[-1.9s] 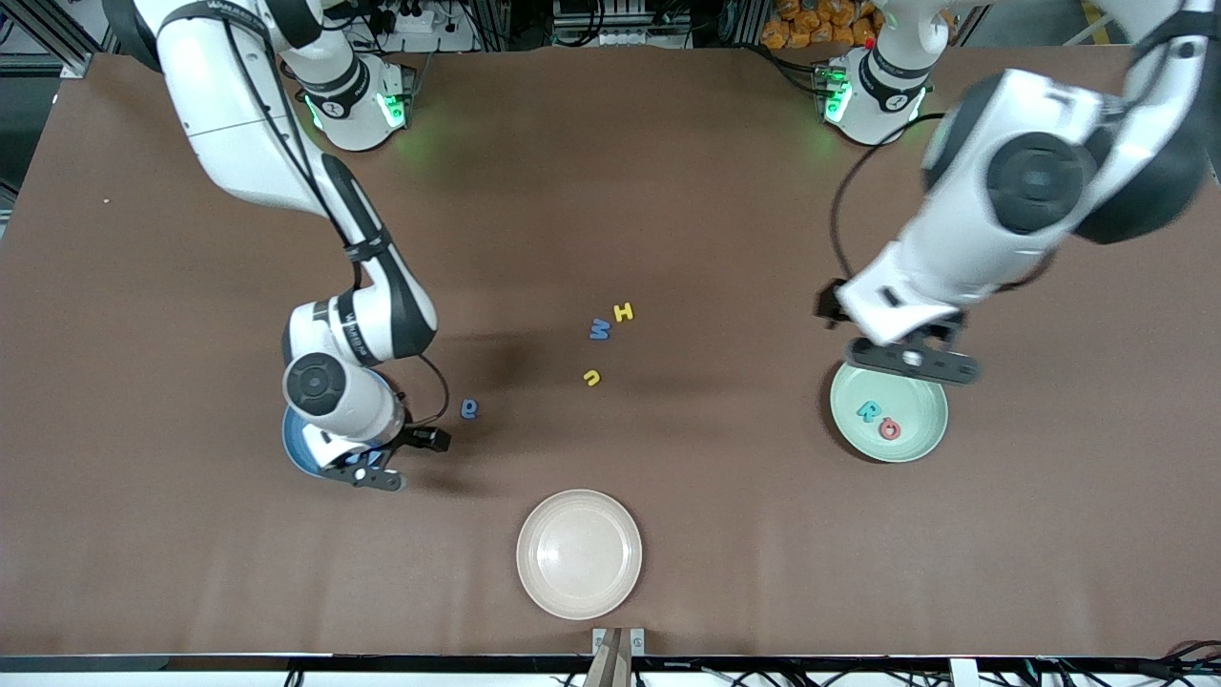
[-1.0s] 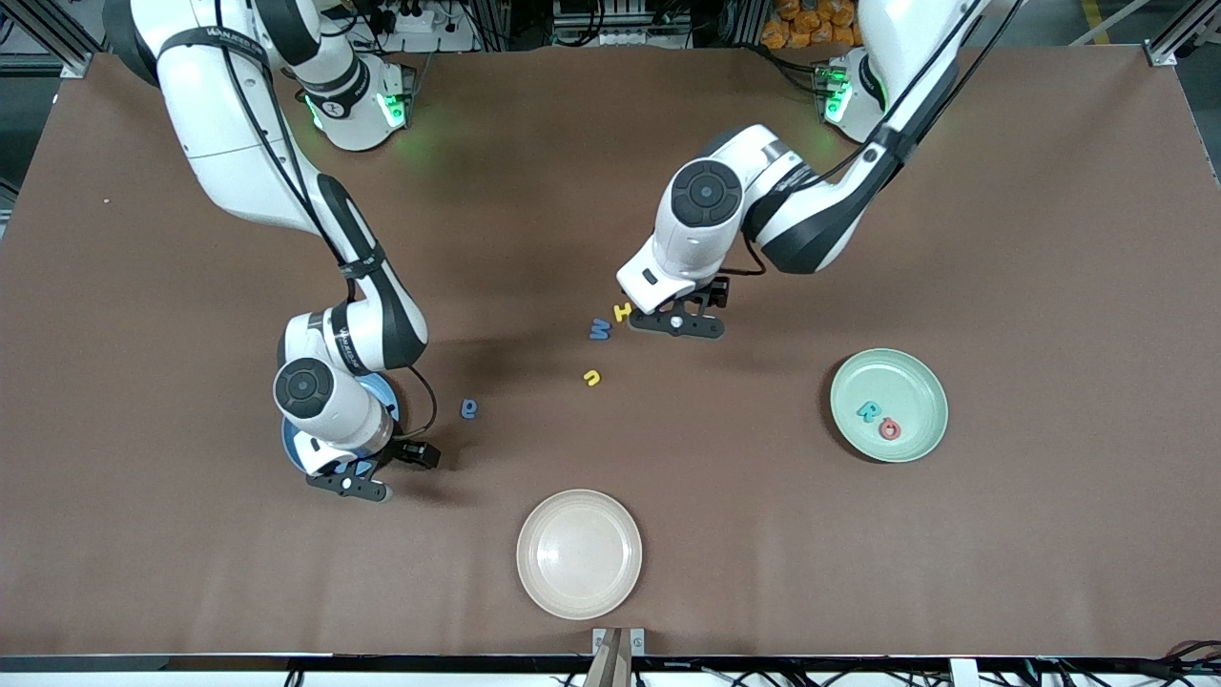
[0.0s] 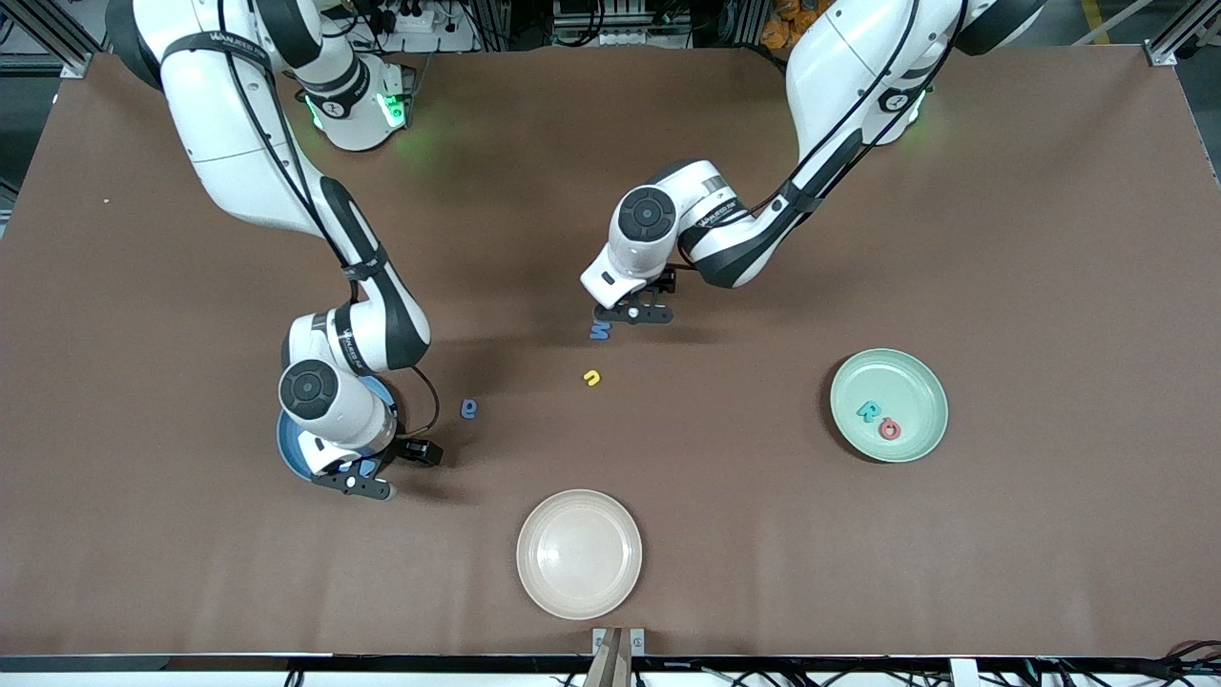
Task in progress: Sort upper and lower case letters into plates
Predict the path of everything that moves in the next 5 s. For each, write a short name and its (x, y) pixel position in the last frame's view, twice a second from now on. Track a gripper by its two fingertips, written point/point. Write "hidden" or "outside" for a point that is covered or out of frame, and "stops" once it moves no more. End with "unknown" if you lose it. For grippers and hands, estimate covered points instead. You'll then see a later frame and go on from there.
robot's left gripper: (603, 289)/(650, 291) (606, 295)/(647, 295) (607, 305)/(645, 304) (611, 314)/(647, 313) (612, 313)/(643, 312) (612, 311)/(632, 311) (613, 311)/(629, 311) (632, 341)/(650, 340) (744, 401)/(763, 400) (839, 416)/(859, 417) (886, 412)/(914, 415)
robot's right gripper: (383, 450)/(429, 461) (389, 449)/(435, 460) (385, 451)/(431, 463) (372, 452)/(421, 465) (361, 456)/(411, 469) (370, 462)/(420, 472) (398, 461)/(451, 466) (401, 458)/(453, 462) (403, 457)/(455, 461) (425, 452)/(478, 450) (497, 418)/(548, 424)

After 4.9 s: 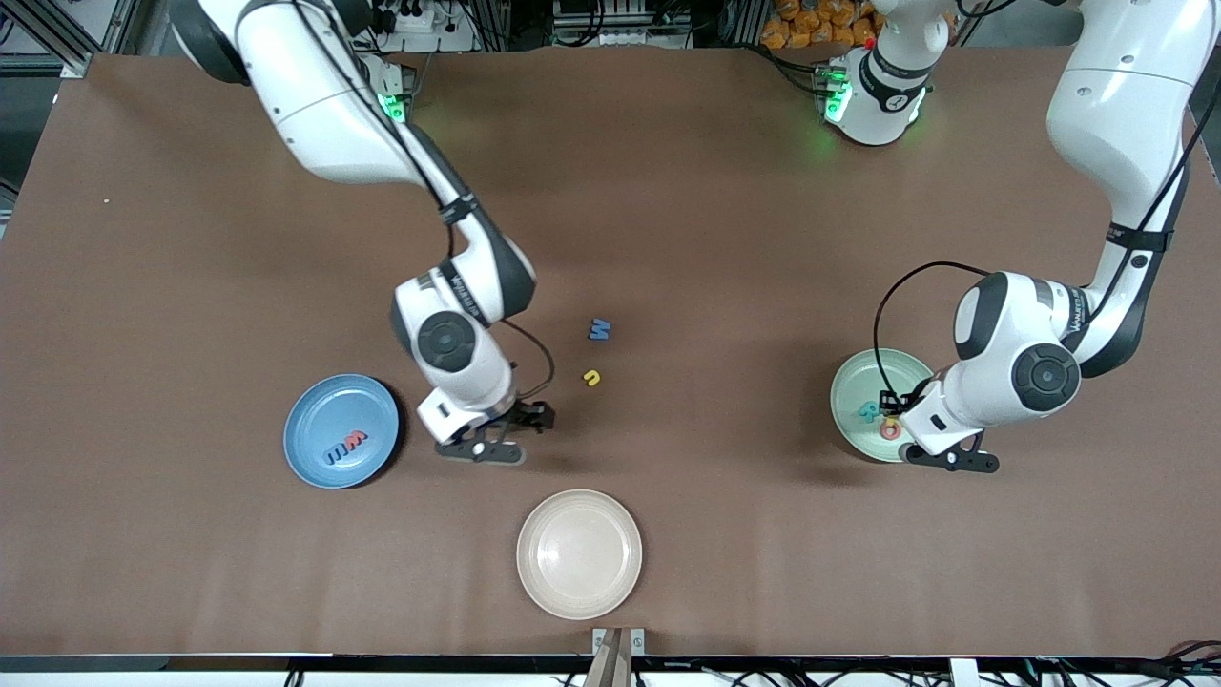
robot's left gripper: (887, 412)/(910, 415) (873, 413)/(928, 421) (887, 400)/(950, 410) (921, 365)/(993, 373) (931, 334)/(1007, 342) (971, 296)/(1050, 298) (998, 274)/(1081, 278) stops
robot's right gripper: (485, 424)/(535, 428) (534, 393)/(585, 402) (560, 347)/(613, 355) (527, 398)/(578, 402) (545, 377)/(585, 408) (563, 369)/(589, 408) (576, 359)/(602, 397) (577, 359)/(601, 397) (578, 357)/(602, 396) stops

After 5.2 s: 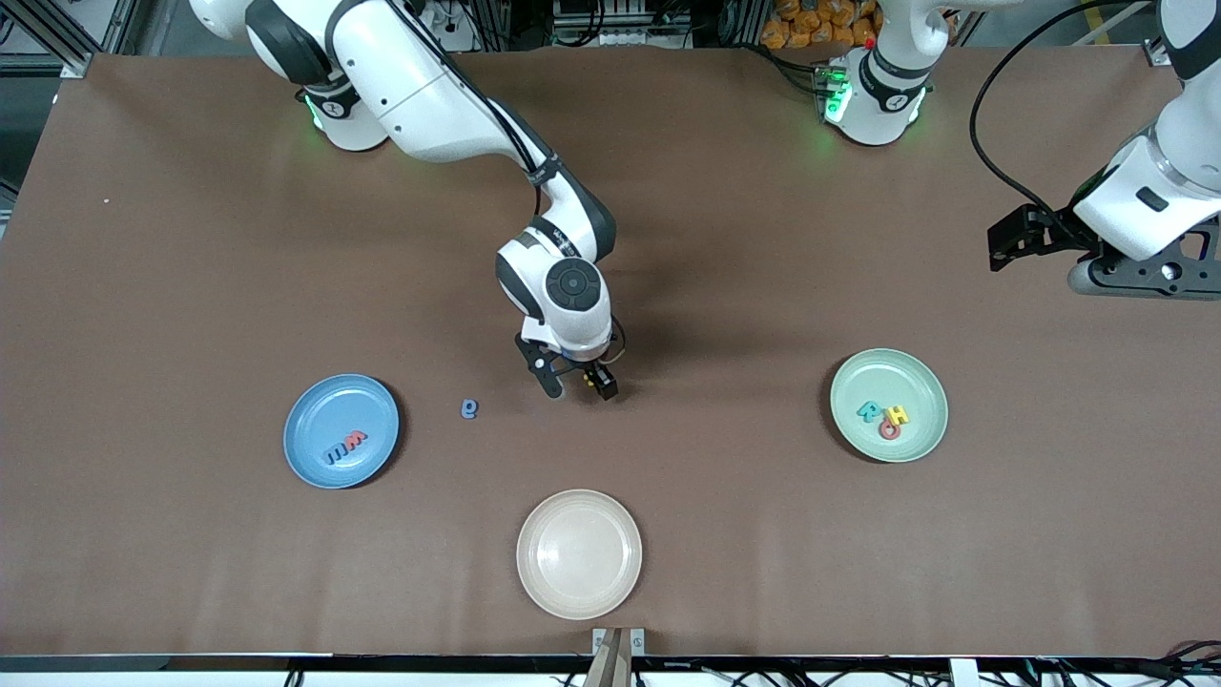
robot's left gripper: (994, 266)/(1075, 270) (995, 264)/(1075, 268) (989, 263)/(1069, 268) (986, 263)/(1066, 268) (985, 263)/(1065, 268) (990, 261)/(1071, 266) (992, 260)/(1073, 265) (989, 260)/(1070, 265) (911, 251)/(988, 266) (750, 271)/(815, 293) (625, 287)/(682, 299)
robot's right gripper: (576, 350)/(601, 389) (576, 355)/(601, 394) (577, 356)/(602, 395) (574, 358)/(599, 397) (575, 361)/(600, 400) (583, 374)/(596, 394) (588, 379)/(595, 390) (560, 385)/(569, 395) (486, 412)/(499, 420) (387, 430)/(401, 436) (332, 433)/(347, 437)

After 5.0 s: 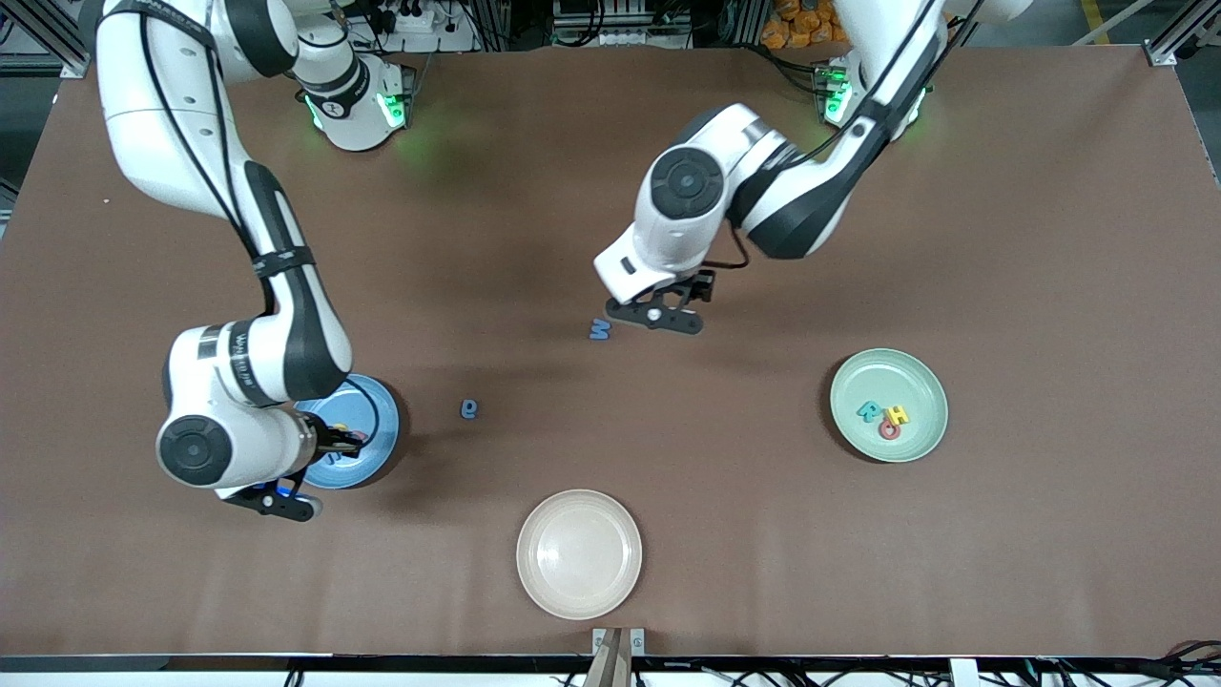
robot's left gripper: (624, 288)/(681, 299) (583, 303)/(634, 307) (574, 318)/(623, 321) (575, 327)/(621, 330) (578, 328)/(618, 331) (580, 327)/(617, 330) (585, 321)/(618, 324) (590, 324)/(616, 325) (598, 337)/(616, 338) (651, 381)/(671, 380) (805, 423)/(826, 424)
robot's right gripper: (331, 433)/(346, 437) (329, 420)/(344, 423) (320, 420)/(336, 421) (304, 420)/(343, 423) (351, 417)/(405, 418) (413, 420)/(465, 424) (435, 420)/(484, 424) (445, 414)/(493, 417) stops

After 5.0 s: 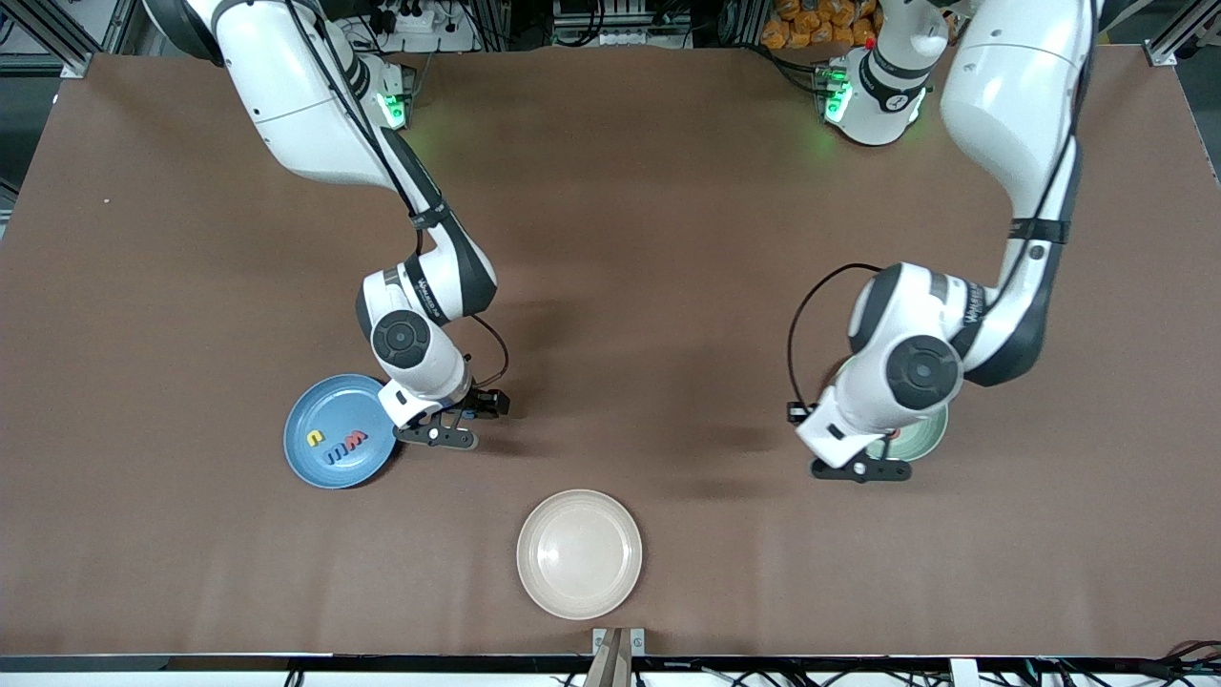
blue lowercase letter g: (469, 408) hidden hidden hidden hidden hidden hidden hidden hidden hidden (317, 416)
robot's left gripper: (807, 424)/(828, 424) (856, 412)/(876, 412) (860, 407)/(895, 406) (885, 410)/(946, 411) (941, 345)/(1015, 345) (970, 290)/(1051, 292) (995, 269)/(1078, 270) (1002, 267)/(1084, 266) (999, 258)/(1081, 259) stops
robot's right gripper: (446, 406)/(493, 412) (440, 405)/(488, 412) (440, 408)/(487, 415) (458, 414)/(471, 416) (449, 417)/(462, 419) (403, 425)/(417, 426) (333, 435)/(348, 434) (309, 431)/(352, 425) (283, 406)/(336, 396) (246, 353)/(305, 339) (178, 323)/(249, 309)

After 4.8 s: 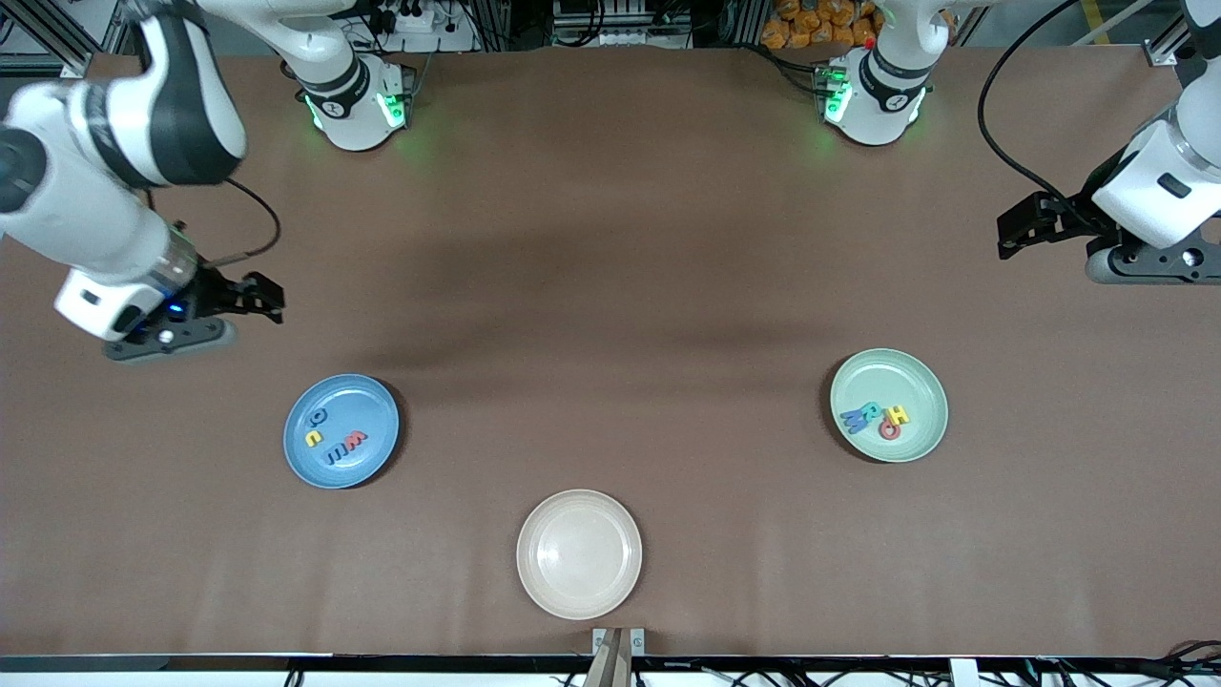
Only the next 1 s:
robot's right gripper: (213, 333)/(278, 319) (127, 297)/(206, 283) (83, 266)/(171, 260)

